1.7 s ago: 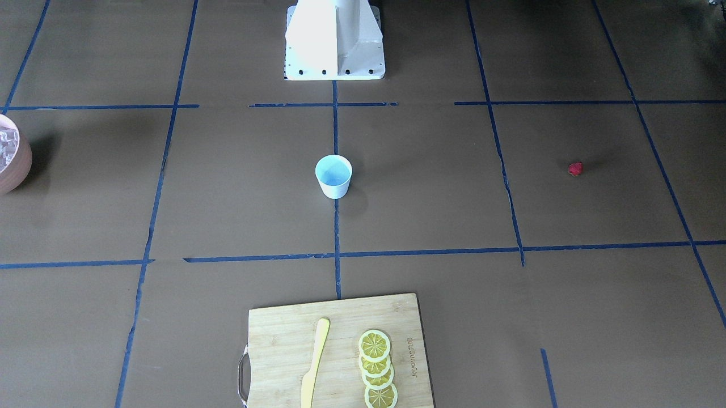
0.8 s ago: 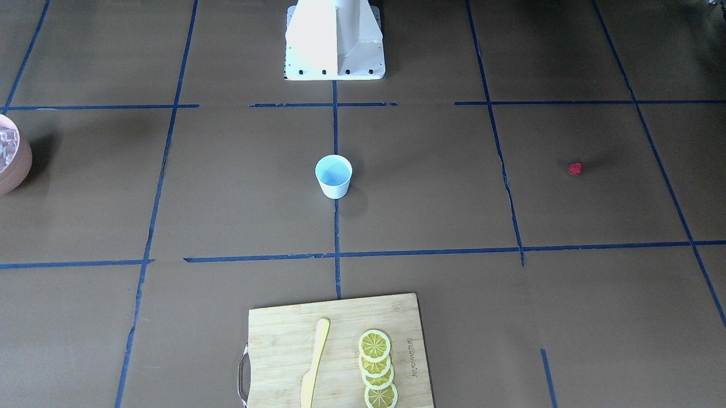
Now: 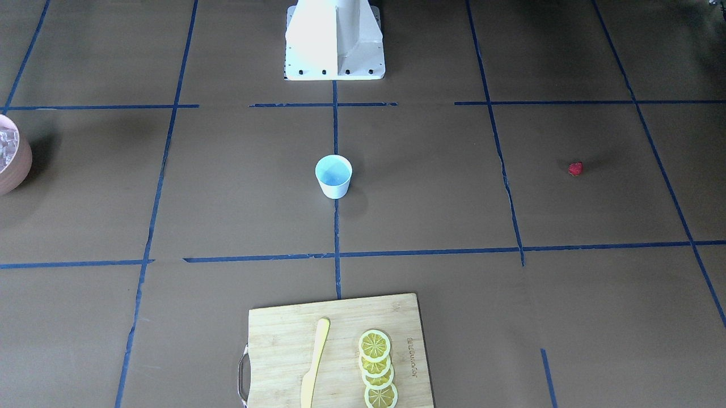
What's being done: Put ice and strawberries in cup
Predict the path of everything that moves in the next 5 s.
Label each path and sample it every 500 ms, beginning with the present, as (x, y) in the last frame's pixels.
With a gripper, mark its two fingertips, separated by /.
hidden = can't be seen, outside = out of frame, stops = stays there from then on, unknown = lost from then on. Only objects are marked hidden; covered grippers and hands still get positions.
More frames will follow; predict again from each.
clear ice cube: hidden hidden hidden hidden hidden hidden hidden hidden hidden (239, 157) (307, 163)
robot's right gripper: outside outside outside outside outside outside outside outside (97, 151)/(87, 152) (252, 158)/(242, 157) (317, 165)/(308, 164)

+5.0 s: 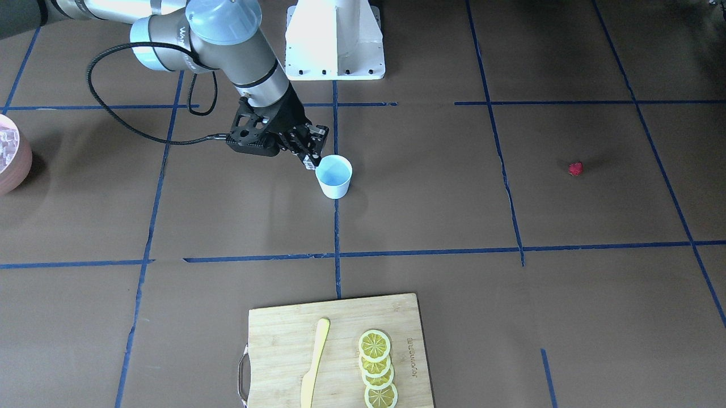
clear ice cube: (310, 163) (326, 171) hidden hidden hidden hidden hidden hidden hidden hidden hidden
robot's right gripper: (318, 165)/(309, 164) (335, 168)/(325, 166) (346, 168)/(320, 165) (308, 174)/(283, 170) (145, 162)/(118, 159) (31, 135)/outside (11, 137)/outside (1, 144)/outside outside outside outside

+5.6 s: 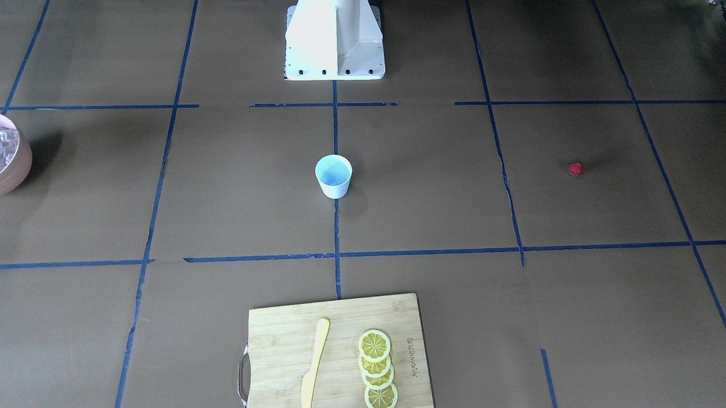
clear ice cube: hidden hidden hidden hidden (297, 153) (330, 159) (331, 168) (332, 177) stops
robot's right gripper: outside outside (51, 153)/(43, 152) (205, 151)/(197, 150) (320, 158)/(312, 157) (338, 161)/(328, 159) (343, 163)/(320, 159) (268, 172)/(245, 166) (115, 157)/(87, 153) (18, 137)/outside outside

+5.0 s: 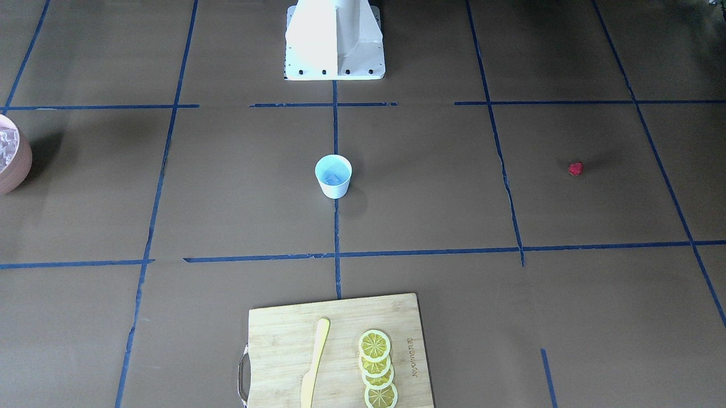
clear ice cube: hidden hidden hidden hidden hidden hidden hidden hidden (137, 169) (213, 167) (289, 164)
robot's right gripper: outside outside outside outside outside outside outside (14, 168)/(3, 168) (190, 166)/(181, 165) (329, 161)/(320, 159) (343, 166)/(334, 164)

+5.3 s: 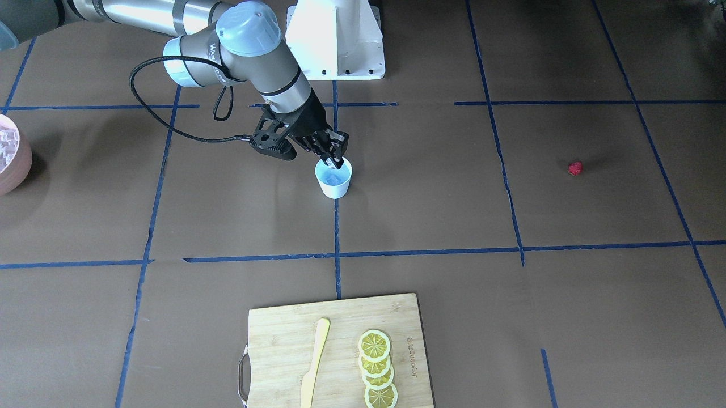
clear ice cube: (335, 162) (335, 172) (336, 179) stops
red strawberry: (575, 169) (575, 169) (575, 169) (575, 169) (575, 169) (575, 169) (575, 169) (575, 169) (575, 169) (533, 167) (466, 163)
robot's left gripper: outside outside outside (717, 135)/(679, 126) (649, 155)/(610, 151) (613, 164)/(575, 160) (601, 170)/(565, 166) (594, 171)/(561, 167) (580, 171)/(567, 169) (553, 170)/(541, 168) (433, 165)/(421, 162)
robot's right gripper: (341, 168)/(332, 166) (346, 171)/(324, 164) (310, 175)/(281, 165) (125, 159)/(90, 152) (29, 153)/outside (23, 153)/outside stops

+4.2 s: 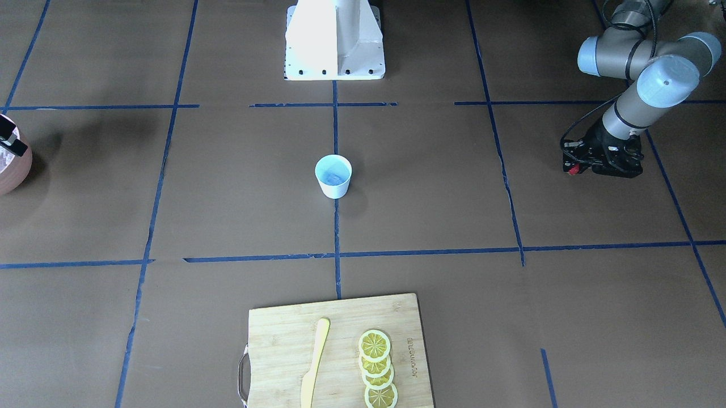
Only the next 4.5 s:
red strawberry: (575, 169) (509, 165) (438, 164) (360, 166) (331, 171) (328, 177) stops
robot's left gripper: (576, 170)/(564, 169) (520, 171)/(508, 169) (394, 167)/(382, 165) (342, 172)/(329, 169) (339, 171)/(325, 168) (348, 170)/(318, 164) (406, 181)/(374, 173) (591, 210)/(556, 202) outside/(720, 190) outside
robot's right gripper: (22, 152)/outside (21, 150)/outside (21, 150)/outside (22, 150)/outside (22, 150)/outside (22, 150)/outside (10, 155)/outside outside outside outside

